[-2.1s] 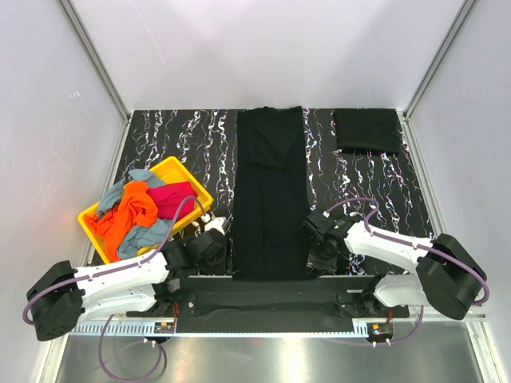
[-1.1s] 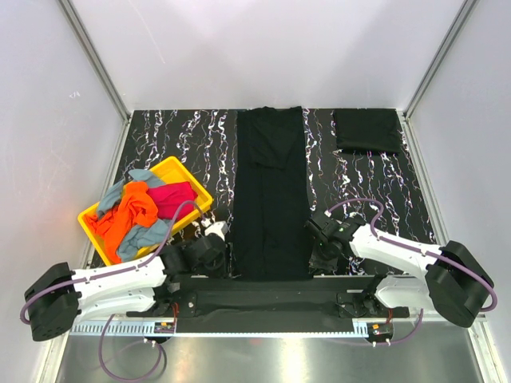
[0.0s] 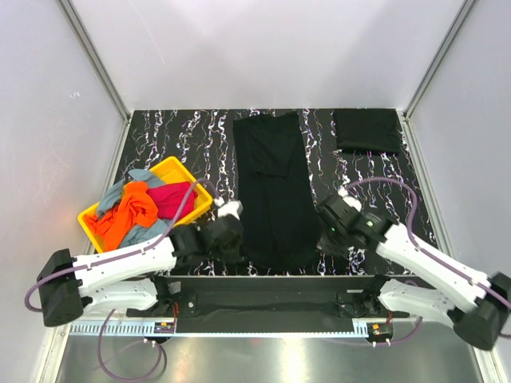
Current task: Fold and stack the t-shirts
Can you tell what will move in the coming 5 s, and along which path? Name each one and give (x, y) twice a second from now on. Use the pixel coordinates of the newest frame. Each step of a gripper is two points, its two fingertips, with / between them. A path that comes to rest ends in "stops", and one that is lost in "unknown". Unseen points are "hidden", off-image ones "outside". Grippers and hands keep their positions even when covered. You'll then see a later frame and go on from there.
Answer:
black t-shirt: (275, 192) (275, 176) (275, 165) (276, 159) (275, 157) (276, 158) (277, 162) (277, 165) (280, 179) stops
robot's left gripper: (245, 254)/(245, 254) (243, 198)/(243, 198) (238, 161)/(238, 161) (238, 158)/(238, 158) (229, 159)/(236, 157) (238, 185)/(248, 185) (239, 196)/(249, 195) (244, 200)/(244, 200) (241, 218)/(241, 218) (243, 188)/(252, 188) (244, 173)/(252, 172)
robot's right gripper: (319, 249)/(319, 249) (303, 185)/(303, 185) (306, 148)/(306, 148) (298, 144)/(298, 144) (299, 136)/(308, 139) (310, 179)/(320, 181) (309, 180)/(319, 182) (316, 197)/(316, 197) (321, 220)/(321, 220) (322, 191)/(327, 194) (307, 178)/(312, 181)

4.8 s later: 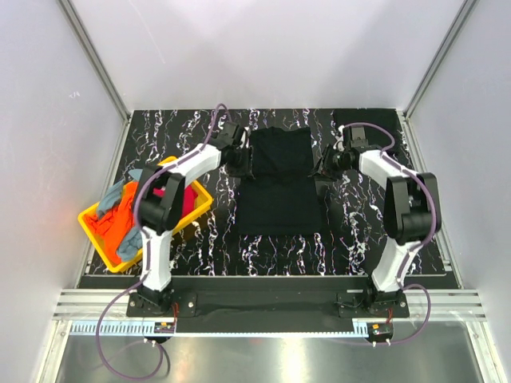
black t-shirt: (279, 182) (279, 182) (279, 182) (279, 182) (279, 182) (280, 187) (281, 188) (281, 188) (281, 188) (281, 190) (285, 203)
robot's left gripper: (245, 176)/(253, 176) (239, 162)/(248, 161) (238, 185)/(246, 185) (235, 219)/(244, 219) (242, 222)/(243, 222) (241, 228)/(241, 228) (238, 232)/(245, 232) (237, 244)/(248, 243) (242, 241)/(250, 240) (245, 240)/(245, 240) (254, 239)/(254, 239)
robot's right gripper: (310, 176)/(315, 178) (310, 180)/(314, 182) (320, 192)/(326, 196) (318, 220)/(325, 223) (319, 218)/(319, 219) (324, 226)/(324, 226) (323, 223)/(330, 229) (322, 233)/(331, 242) (322, 234)/(326, 239) (326, 232)/(326, 232) (339, 227)/(339, 227)

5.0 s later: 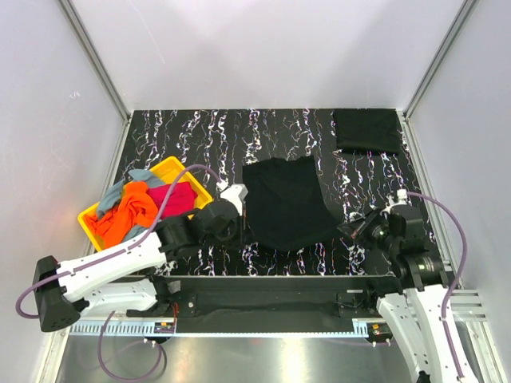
black t-shirt: (286, 204) (290, 200) (290, 188) (292, 176) (292, 172) (291, 174) (291, 175) (290, 174) (295, 175) stops
robot's left gripper: (255, 238)/(255, 238) (247, 196)/(247, 196) (252, 158)/(252, 158) (255, 139)/(256, 139) (258, 143)/(258, 143) (245, 161)/(245, 161) (252, 149)/(252, 149) (268, 125)/(269, 125) (264, 127)/(273, 126) (247, 164)/(255, 164) (248, 172)/(258, 172)
robot's right gripper: (340, 227)/(340, 227) (341, 191)/(341, 191) (333, 156)/(333, 156) (328, 144)/(328, 144) (330, 145)/(330, 145) (326, 160)/(326, 160) (334, 168)/(334, 168) (337, 164)/(337, 164) (354, 160)/(359, 165) (333, 172)/(342, 179) (312, 200)/(321, 207)

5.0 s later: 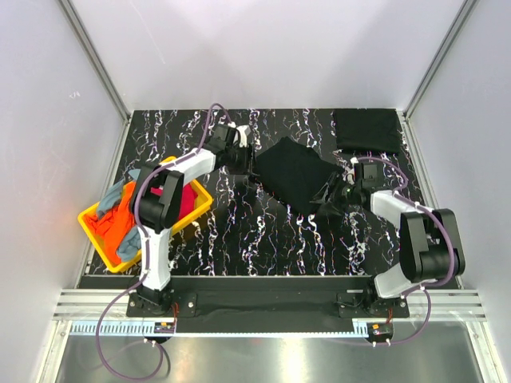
black t-shirt: (295, 175) (295, 174) (293, 176) (291, 184) (291, 184) (291, 184) (292, 184) stops
robot's left gripper: (248, 173)/(258, 173) (251, 171)/(259, 171) (250, 182)/(250, 182) (244, 180)/(255, 180) (255, 155)/(264, 156) (258, 155)/(268, 155) (267, 147)/(267, 147) (262, 148)/(264, 148) (257, 136)/(261, 136) (255, 195)/(259, 195) (257, 168)/(263, 168)
robot's right gripper: (311, 201)/(321, 208) (305, 207)/(313, 213) (314, 214)/(314, 214) (322, 219)/(331, 224) (327, 182)/(337, 188) (326, 176)/(334, 181) (332, 174)/(332, 174) (332, 171)/(339, 176) (324, 168)/(324, 169) (313, 200)/(313, 201) (300, 175)/(301, 176)

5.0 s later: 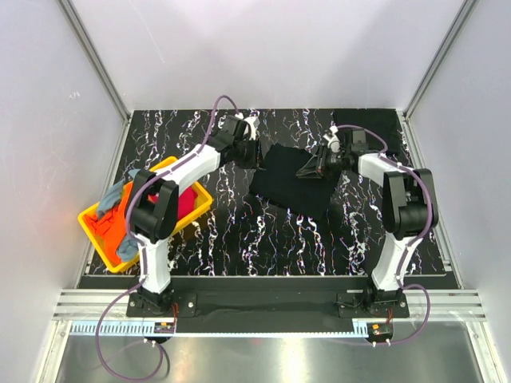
robot's left gripper: (258, 167)/(264, 167) (256, 175)/(261, 175) (269, 149)/(276, 149) (274, 154)/(281, 153) (270, 140)/(278, 140) (271, 148)/(279, 147) (242, 111)/(252, 109) (238, 165)/(247, 164) (251, 185)/(260, 188) stops
robot's right gripper: (298, 175)/(299, 176) (302, 189)/(303, 190) (289, 184)/(290, 186) (295, 188)/(298, 191) (324, 173)/(326, 175) (333, 171)/(336, 176) (337, 161)/(348, 174) (330, 162)/(344, 173) (324, 163)/(340, 171) (326, 166)/(340, 170) (333, 172)/(333, 172)

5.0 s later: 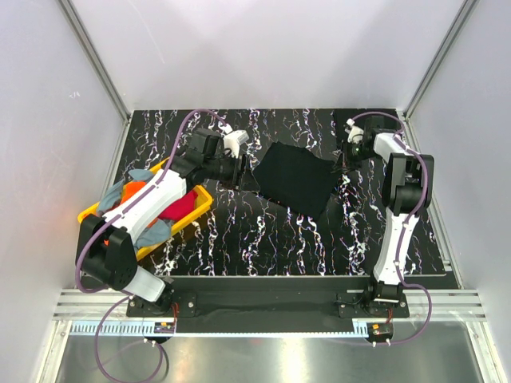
black t-shirt: (295, 180) (317, 168) (332, 161) (337, 151) (351, 131) (360, 132) stops
robot's right gripper: (333, 172)/(333, 172) (349, 145)/(349, 145) (358, 137)/(358, 137) (363, 121)/(363, 121) (367, 102)/(367, 102) (384, 103)/(384, 103) (386, 102)/(386, 102) (390, 103)/(390, 103) (383, 103)/(395, 101) (374, 116)/(386, 117) (344, 125)/(344, 125)

